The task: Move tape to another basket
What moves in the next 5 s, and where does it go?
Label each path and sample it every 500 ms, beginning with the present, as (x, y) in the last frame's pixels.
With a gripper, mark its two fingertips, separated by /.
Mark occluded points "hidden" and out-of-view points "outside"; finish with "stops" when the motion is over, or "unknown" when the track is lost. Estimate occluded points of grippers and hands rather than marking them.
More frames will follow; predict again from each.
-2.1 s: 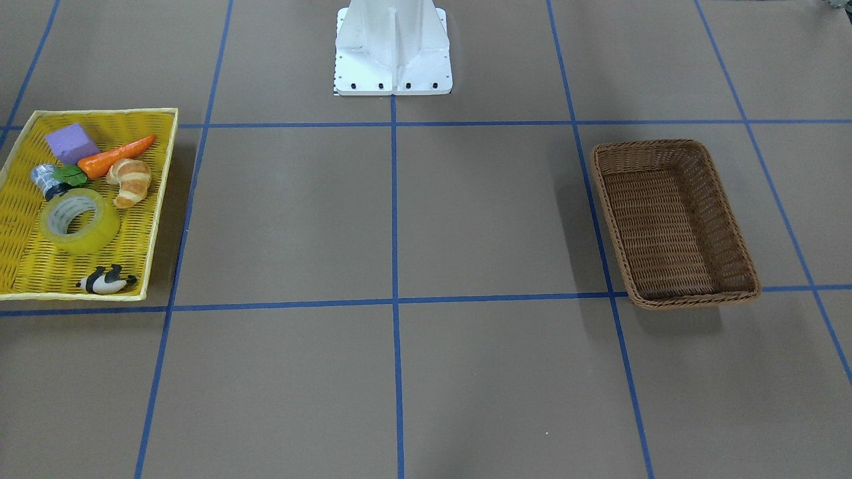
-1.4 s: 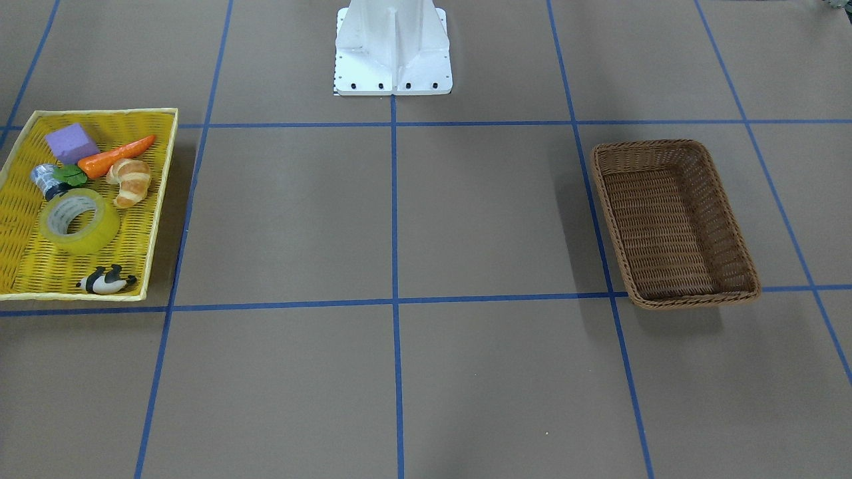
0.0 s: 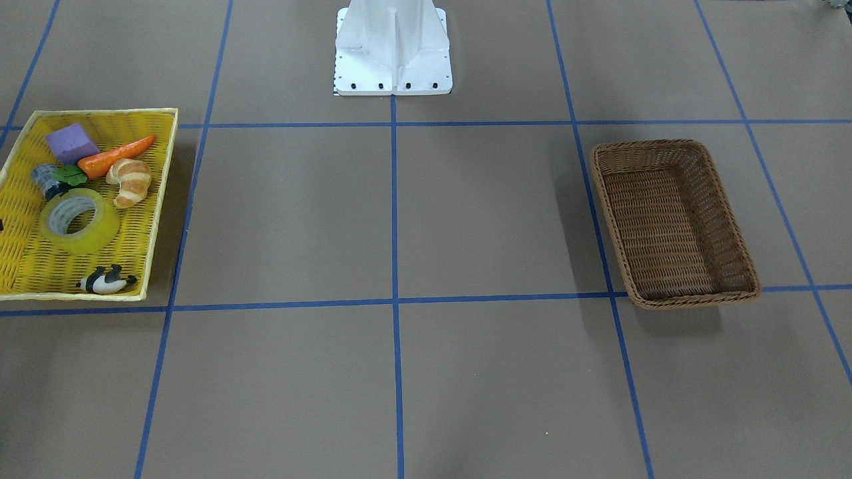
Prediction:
yellow tape roll: (80, 221) (80, 221) (80, 221) (86, 224) (93, 229) (101, 234) (162, 229) (257, 218) (328, 162) (384, 92) (422, 46)
robot's left gripper: outside outside outside outside outside outside outside outside/(832, 259) (721, 239)/(704, 231) (606, 186)/(602, 177) (525, 132)/(523, 115)
robot's right gripper: outside (44, 224)/outside (66, 222)/(21, 247) (69, 228)/(38, 245) (64, 239)/(54, 245) (67, 238)/(57, 245) (131, 253)/(120, 259) (242, 231)/(232, 237) (318, 181)/(310, 189) (374, 107)/(368, 116) (419, 58)/(413, 68)

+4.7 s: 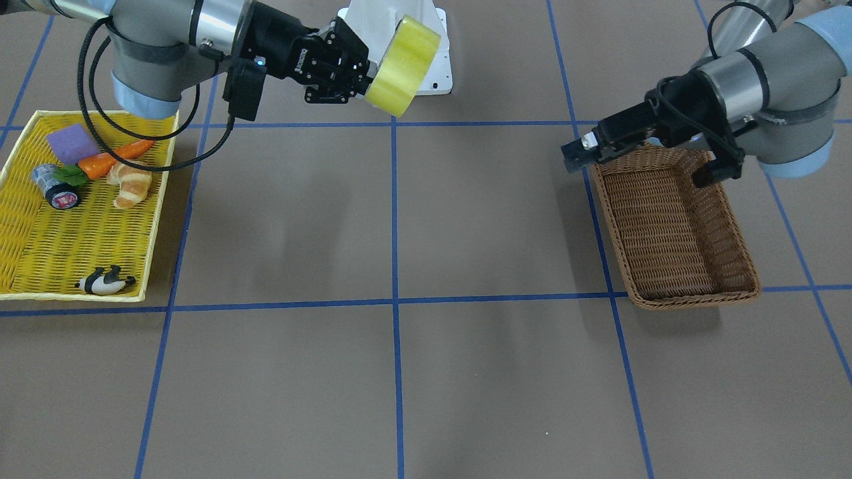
yellow tape roll: (402, 67) (433, 35) (436, 30) (436, 30) (435, 29) (437, 32) (439, 36) (486, 78) (546, 132) (607, 186) (639, 212)
robot's left gripper: (566, 166)/(562, 153) (513, 113)/(512, 94) (487, 68)/(485, 45) (465, 47)/(459, 24) (443, 33)/(438, 10) (433, 28)/(430, 16) (434, 32)/(432, 27) (438, 33)/(436, 28) (469, 82)/(466, 77) (564, 175)/(558, 170) (675, 231)/(666, 228)
robot's right gripper: (394, 86)/(388, 95) (425, 49)/(420, 60) (429, 44)/(424, 54) (430, 44)/(424, 54) (429, 45)/(423, 55) (426, 46)/(421, 56) (428, 32)/(413, 63) (412, 38)/(392, 80) (317, 110)/(290, 149) (165, 203)/(121, 236) (36, 282)/outside

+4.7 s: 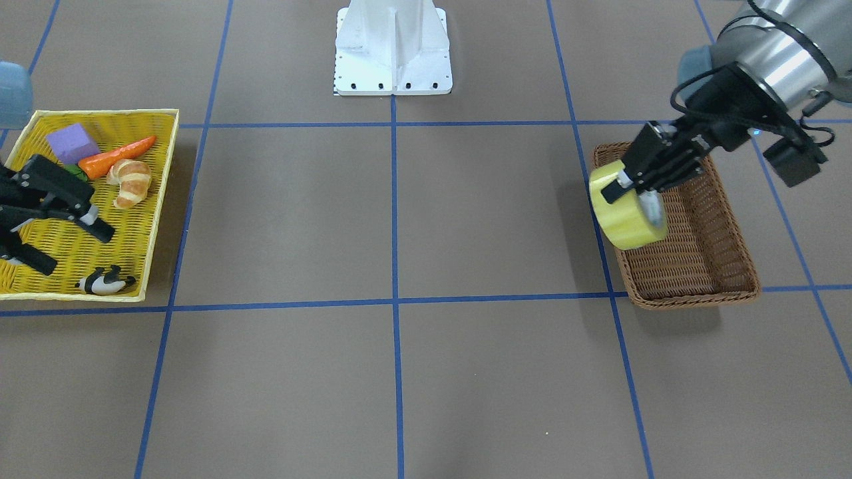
yellow tape roll: (628, 205) (645, 216) (662, 227) (678, 238) (671, 237) (663, 236) stops
robot's left gripper: (613, 202)/(605, 198) (690, 242)/(680, 239) (688, 251)/(676, 251) (660, 242)/(649, 242) (676, 226)/(638, 226) (744, 224)/(691, 222) outside/(819, 226) outside outside outside outside
robot's right gripper: (113, 238)/(59, 268) (15, 281)/outside outside outside outside outside outside outside outside outside outside

